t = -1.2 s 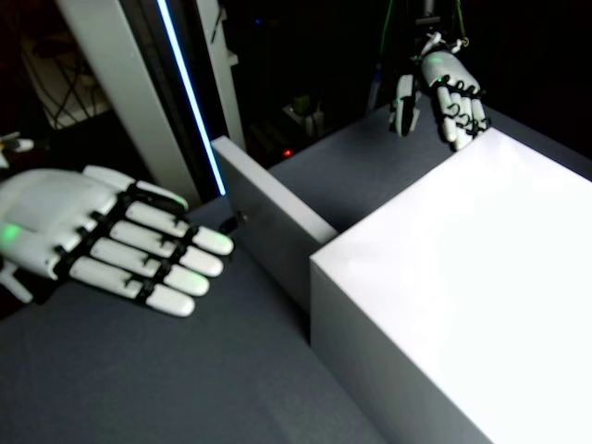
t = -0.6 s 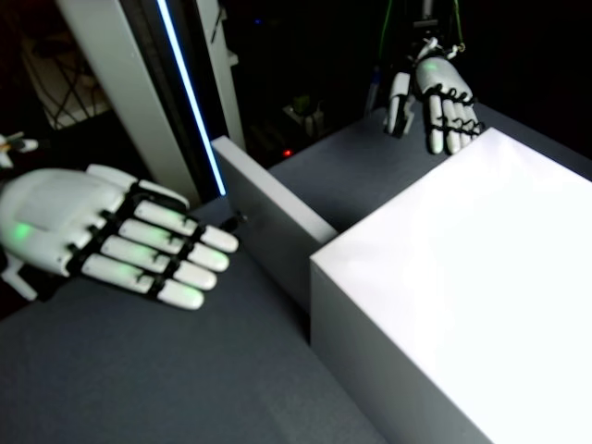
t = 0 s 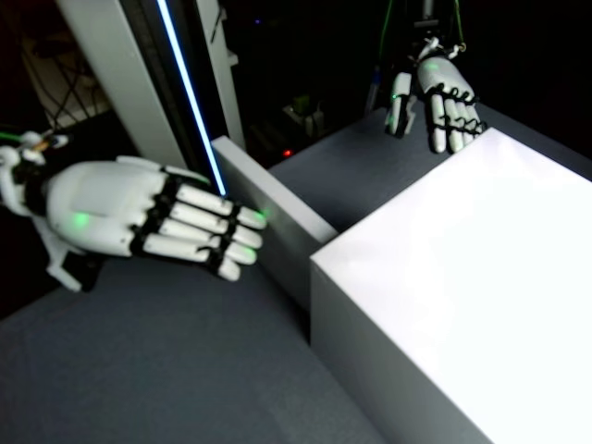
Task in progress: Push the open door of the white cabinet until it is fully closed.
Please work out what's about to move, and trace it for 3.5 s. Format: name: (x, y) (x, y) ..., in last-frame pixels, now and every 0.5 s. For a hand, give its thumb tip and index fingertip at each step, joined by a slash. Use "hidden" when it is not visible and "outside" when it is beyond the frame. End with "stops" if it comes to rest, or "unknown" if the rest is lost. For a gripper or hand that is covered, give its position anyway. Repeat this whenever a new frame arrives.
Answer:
white cabinet door: (276, 223) (307, 204) (329, 196) (361, 196) (393, 197) hidden hidden hidden
left robot hand: (209, 183)/(265, 222) (232, 174)/(290, 208) (252, 170)/(316, 191) (277, 172)/(338, 187) (302, 175)/(360, 182) (312, 169)/(369, 173) (313, 159)/(369, 160) (262, 166)/(339, 172)
right robot hand: (393, 135)/(439, 152) (392, 135)/(438, 152) (393, 135)/(443, 150) (398, 134)/(450, 146) (402, 133)/(457, 142) (405, 131)/(460, 140) (405, 130)/(462, 138) (408, 128)/(468, 130)

